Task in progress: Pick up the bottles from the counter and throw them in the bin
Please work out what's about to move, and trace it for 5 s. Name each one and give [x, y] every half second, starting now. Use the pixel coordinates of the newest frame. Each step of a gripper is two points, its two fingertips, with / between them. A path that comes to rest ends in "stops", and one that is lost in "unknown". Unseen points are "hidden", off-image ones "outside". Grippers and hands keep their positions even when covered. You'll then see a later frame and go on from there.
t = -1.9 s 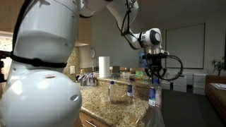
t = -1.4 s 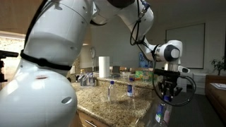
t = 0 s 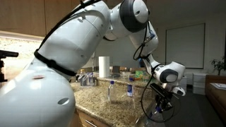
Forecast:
gripper: [160, 113]/[157, 109] [163, 115]/[160, 111] [163, 115]/[156, 108] [158, 100]/[149, 93] [137, 75]/[128, 73] [125, 65]/[115, 64] [122, 69]/[112, 69] [118, 77]/[108, 77] [112, 81]/[103, 80] [113, 82]/[104, 82] [115, 82]/[106, 83]

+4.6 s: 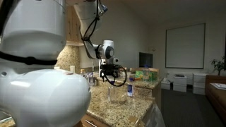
clear water bottle with blue cap: [112, 93] [112, 93] [112, 93] [112, 93] [111, 93] [111, 93] [111, 93] [114, 90] [131, 89] [162, 95] [159, 106]
gripper: [114, 82]/[104, 82] [115, 83]/[107, 83] [113, 83]/[110, 83] [113, 83]/[112, 83] [116, 83]/[109, 83] [117, 82]/[107, 82] [114, 84]/[109, 84] [114, 82]/[111, 82] [132, 77]/[128, 78] [165, 82]/[159, 82] [165, 99]/[160, 97]

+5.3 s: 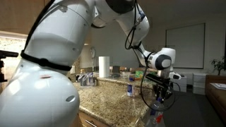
clear water bottle with blue cap: [156, 114] [155, 119] [152, 120] hidden hidden hidden hidden hidden hidden hidden hidden
clear water bottle with blue cap: [131, 89] [131, 89] [131, 89] [131, 89] [131, 89] [131, 89] [131, 89] [131, 89] [131, 89] [132, 88] [136, 86]
gripper: [161, 103]/[158, 100] [161, 112]/[157, 109] [156, 115]/[153, 111] [157, 116]/[153, 111] [158, 108]/[151, 100] [146, 78]/[137, 74] [134, 71]/[125, 70] [135, 75]/[127, 75] [135, 80]/[129, 80] [134, 81]/[131, 81] [137, 79]/[133, 79]

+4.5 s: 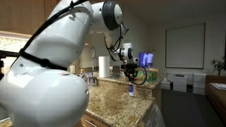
clear water bottle with blue cap: [132, 88] [136, 86] [154, 83] [168, 97] [164, 114] [156, 119] [152, 120] [152, 123] [153, 125] hidden hidden
gripper: [134, 81]/[131, 81] [138, 78]/[134, 78] [157, 72]/[152, 72] [174, 85]/[168, 85] [171, 104]/[165, 102] [162, 113]/[158, 110] [157, 112]/[153, 109] [157, 121]/[154, 117] [164, 111]/[154, 105] [150, 80]/[139, 79] [128, 66]/[117, 67]

